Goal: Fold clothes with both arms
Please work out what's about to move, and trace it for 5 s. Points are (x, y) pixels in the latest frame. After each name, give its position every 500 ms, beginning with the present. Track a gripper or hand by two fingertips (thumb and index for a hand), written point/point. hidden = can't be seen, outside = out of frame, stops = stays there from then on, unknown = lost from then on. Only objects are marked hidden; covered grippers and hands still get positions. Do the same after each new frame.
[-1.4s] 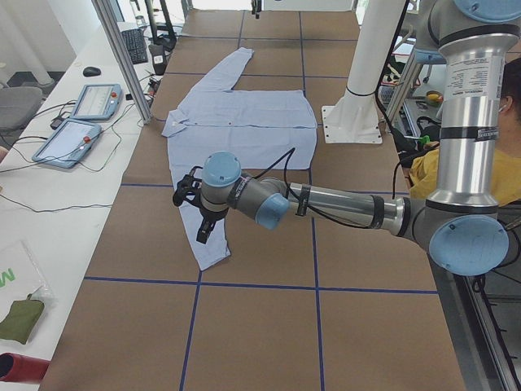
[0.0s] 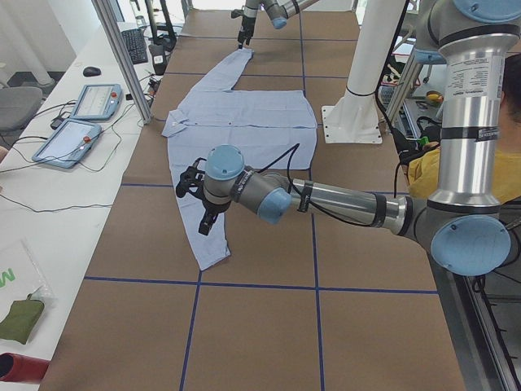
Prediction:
robot's right gripper: (241, 50)/(247, 47) (245, 51)/(252, 48) (247, 51)/(253, 49) (247, 52)/(253, 49) (248, 52)/(253, 50) (251, 52)/(251, 52) (247, 51)/(247, 51) (226, 60)/(226, 60) (215, 85)/(215, 85) (209, 107)/(209, 107) (211, 116)/(211, 116)

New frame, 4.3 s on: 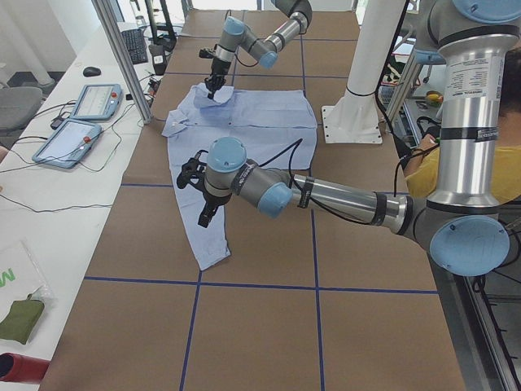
person's hand: (431, 139)/(427, 135) (429, 141)/(427, 137) (427, 143)/(428, 139) (425, 145)/(428, 141) (424, 146)/(427, 142) (423, 147)/(427, 142) outside outside outside outside outside
robot's left gripper: (206, 222)/(219, 198) (206, 222)/(219, 198) (206, 222)/(219, 199) (206, 222)/(219, 199) (208, 227)/(221, 203) (209, 241)/(219, 216) (213, 244)/(218, 219) (221, 245)/(222, 223) (223, 249)/(223, 227) (225, 253)/(225, 230) (225, 257)/(224, 235)
robot's right gripper: (210, 100)/(210, 100) (211, 113)/(211, 113) (211, 117)/(211, 117) (212, 121)/(213, 121) (208, 123)/(216, 121) (203, 113)/(215, 112) (206, 93)/(217, 92) (209, 87)/(220, 86) (210, 86)/(220, 85) (212, 82)/(222, 81) (212, 82)/(222, 81)

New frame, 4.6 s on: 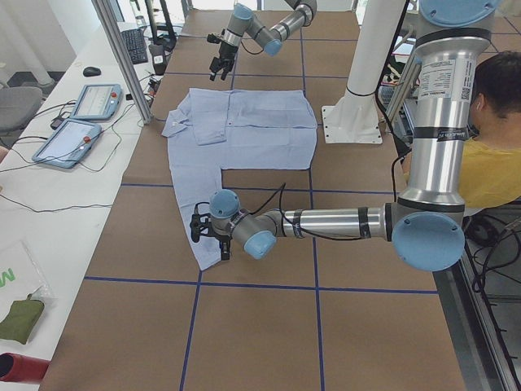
light blue long-sleeved shirt: (231, 145) (231, 145) (231, 145) (231, 145) (231, 145) (231, 145) (231, 145) (233, 142) (236, 136) (239, 131) (239, 130)
robot's left gripper: (225, 254)/(225, 232) (225, 257)/(224, 235) (224, 258)/(222, 236) (225, 259)/(224, 239) (226, 261)/(225, 243) (226, 260)/(225, 247) (225, 253)/(225, 253) (216, 220)/(216, 220) (207, 156)/(207, 155) (224, 105)/(224, 105) (229, 90)/(229, 89)
robot's right gripper: (212, 81)/(222, 81) (212, 82)/(222, 81) (212, 82)/(222, 82) (213, 83)/(223, 82) (213, 84)/(223, 83) (214, 84)/(224, 83) (214, 83)/(224, 83) (213, 82)/(223, 81) (212, 67)/(222, 66) (214, 52)/(223, 50) (217, 48)/(226, 47)

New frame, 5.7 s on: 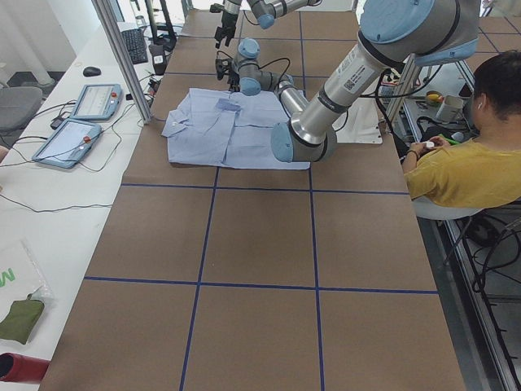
robot's left gripper: (231, 89)/(230, 77) (239, 95)/(237, 77) (240, 109)/(239, 91) (235, 115)/(235, 97) (235, 116)/(235, 98) (235, 117)/(235, 98) (235, 117)/(235, 98) (236, 117)/(235, 98) (242, 124)/(240, 106) (282, 150)/(277, 133) (308, 164)/(301, 150)
robot's right gripper: (218, 50)/(227, 48) (229, 64)/(238, 61) (267, 83)/(278, 78) (294, 90)/(304, 85) (298, 94)/(308, 89) (300, 94)/(305, 91) (301, 94)/(304, 92) stops

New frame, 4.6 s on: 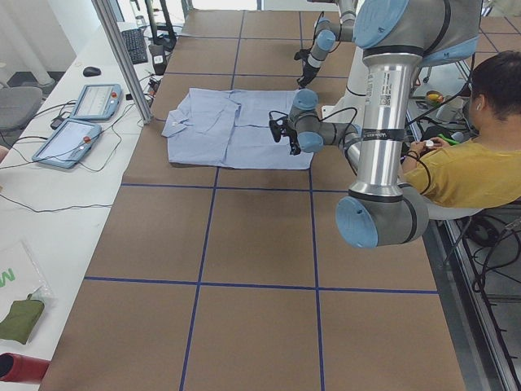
light blue long-sleeved shirt: (240, 129) (240, 129) (240, 129) (240, 129) (240, 129) (240, 129) (240, 129) (240, 129) (237, 128) (233, 126) (229, 125)
robot's left gripper: (290, 153)/(284, 137) (309, 165)/(302, 152) (310, 169)/(304, 158) (309, 170)/(305, 161) (309, 169)/(305, 161) (308, 169)/(305, 162) (308, 170)/(305, 163) (307, 168)/(306, 166) (306, 156)/(306, 156) (308, 126)/(308, 126) (282, 113)/(282, 113)
robot's right gripper: (300, 91)/(301, 91) (300, 91)/(300, 91) (300, 91)/(300, 91) (299, 90)/(299, 90) (299, 90)/(299, 90) (299, 90)/(299, 90) (299, 90)/(299, 90) (299, 90)/(299, 90) (298, 87)/(298, 87) (296, 73)/(296, 73) (274, 64)/(274, 64)

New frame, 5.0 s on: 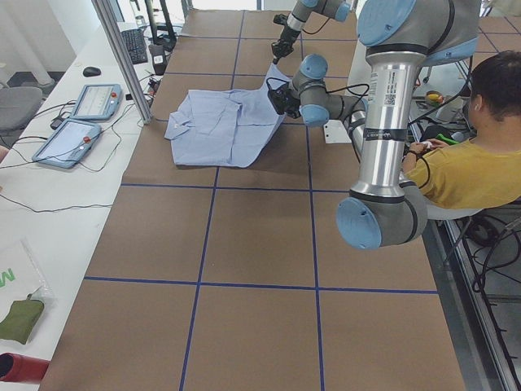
light blue long-sleeved shirt: (229, 125) (222, 126) (215, 127) (212, 127) stops
robot's left gripper: (280, 113)/(280, 113) (243, 115)/(242, 115) (214, 123)/(214, 123) (194, 140)/(194, 140) (176, 151)/(176, 151) (173, 168)/(168, 154) (176, 163)/(171, 145) (184, 158)/(179, 138) stops
robot's right gripper: (272, 64)/(272, 64) (244, 58)/(244, 58) (223, 62)/(223, 62) (207, 75)/(207, 75) (200, 84)/(200, 84) (196, 83)/(198, 84) (191, 80)/(197, 81) (209, 82)/(217, 83) (237, 84)/(246, 85) (240, 87)/(249, 88) (243, 88)/(243, 88)

